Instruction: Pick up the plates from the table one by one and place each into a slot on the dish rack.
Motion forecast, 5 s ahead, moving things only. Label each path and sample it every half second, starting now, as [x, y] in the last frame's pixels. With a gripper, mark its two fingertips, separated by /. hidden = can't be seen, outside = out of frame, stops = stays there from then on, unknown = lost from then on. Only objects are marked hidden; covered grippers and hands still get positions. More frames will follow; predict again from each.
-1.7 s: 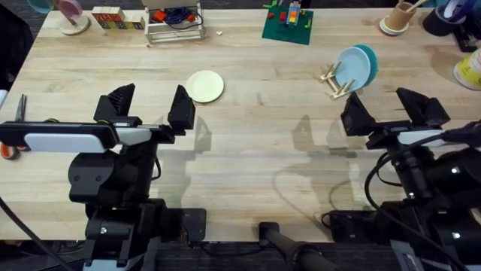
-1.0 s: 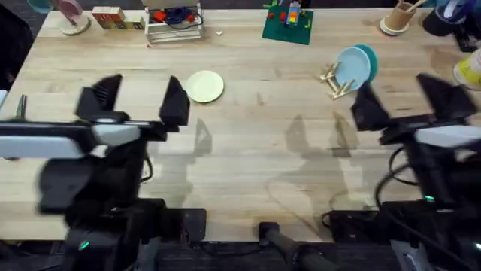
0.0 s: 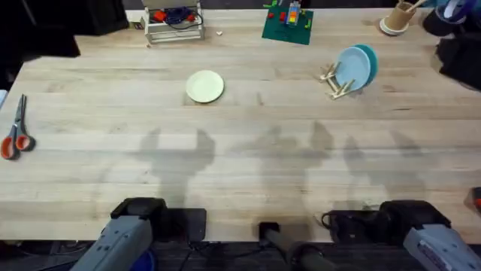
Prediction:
left gripper: outside outside [88, 6]/[131, 10] [109, 13]/[115, 15] [132, 24]/[138, 27] [162, 39]/[166, 42] [178, 55]/[181, 58] [191, 72]/[192, 75] [193, 75]/[195, 78] [193, 73]/[195, 76] [195, 77]/[196, 80]
right gripper: [440, 41]/[479, 36] [430, 31]/[479, 36] [424, 25]/[479, 36] stops

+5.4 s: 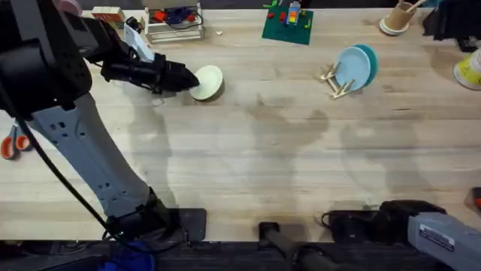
right gripper: [424, 25]/[479, 36] [413, 30]/[436, 31] [401, 35]/[393, 26] [390, 40]/[350, 21] [312, 54]/[276, 39] [260, 66]/[227, 55] [247, 76]/[215, 66] [235, 86]/[203, 77] [229, 88]/[199, 77] [227, 87]/[197, 74] [220, 84]/[202, 77]

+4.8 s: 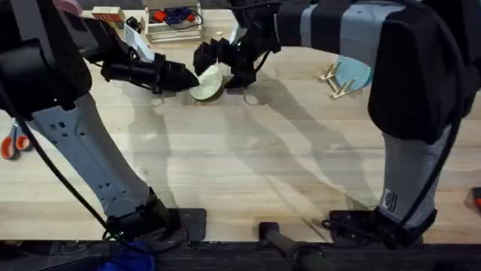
pale yellow plate: [206, 83] [204, 81] [204, 82] [232, 75] [261, 67] [296, 56] [320, 48] [339, 51] [363, 49] [380, 47] [378, 50]
left gripper: [198, 81]/[199, 84] [198, 81]/[199, 84] [197, 83]/[198, 86] [180, 76]/[181, 80] [162, 69]/[164, 74] [142, 66]/[145, 71] [116, 67]/[148, 69] [105, 68]/[156, 68] stops
right gripper: [225, 87]/[198, 75] [213, 81]/[208, 80] [212, 83]/[208, 82] [240, 75]/[236, 74] [267, 67]/[264, 66] [303, 58]/[299, 57] [328, 52]/[324, 51] [348, 54]/[343, 53] [373, 50]/[369, 49] [390, 46]/[386, 46] [387, 50]/[382, 49]

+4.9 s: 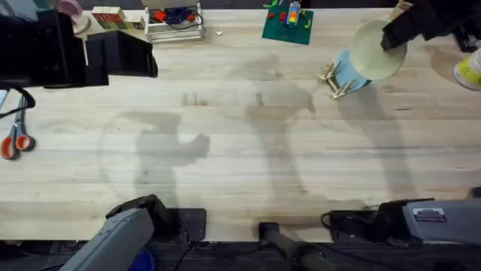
pale yellow plate: [378, 50] [377, 49] [371, 50] [367, 48] [364, 47] [361, 47] [359, 50] [358, 52] [350, 62] [347, 71] [347, 71]
right gripper: [387, 50]/[383, 49] [386, 49]/[382, 47] [379, 50]/[376, 48] [376, 48]/[372, 47] [373, 47]/[369, 45] [370, 47]/[366, 45] [368, 50]/[364, 48] [366, 51]/[362, 50] [358, 61]/[354, 59] [354, 65]/[350, 63] [372, 52]/[350, 62]

